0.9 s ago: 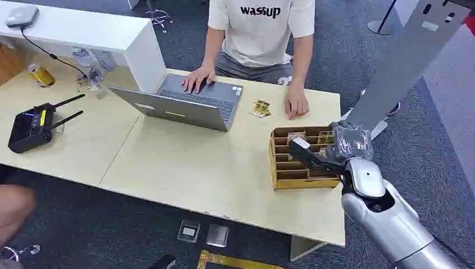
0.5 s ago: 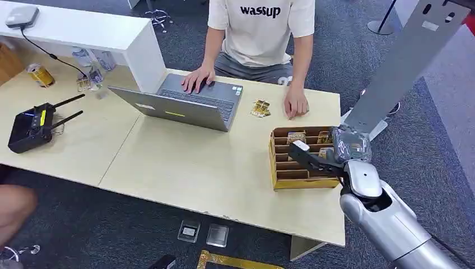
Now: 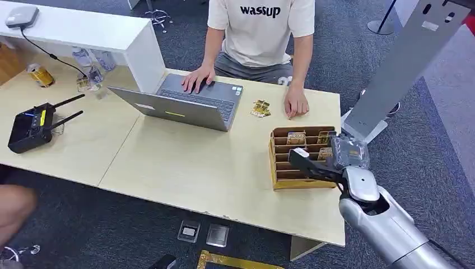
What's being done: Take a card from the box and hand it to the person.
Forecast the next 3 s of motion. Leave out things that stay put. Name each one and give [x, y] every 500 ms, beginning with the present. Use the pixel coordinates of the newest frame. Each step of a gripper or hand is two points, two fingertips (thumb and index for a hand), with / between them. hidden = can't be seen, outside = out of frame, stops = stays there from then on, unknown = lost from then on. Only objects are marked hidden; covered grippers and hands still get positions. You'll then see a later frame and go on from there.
small printed card: [327, 154] [327, 154] [327, 156] [325, 141] [324, 126] [317, 114] [299, 105]
right gripper: [328, 161]/[330, 143] [327, 161]/[330, 146] [327, 158]/[328, 154] [328, 143]/[329, 139] [328, 128]/[329, 125] [322, 116]/[323, 113] [305, 108]/[306, 104]
right hand: [287, 113]/[290, 118] [287, 113]/[290, 118] [287, 113]/[290, 118] [287, 114]/[290, 119] [287, 115]/[289, 120] [292, 110]/[293, 117] [307, 96]/[302, 107]

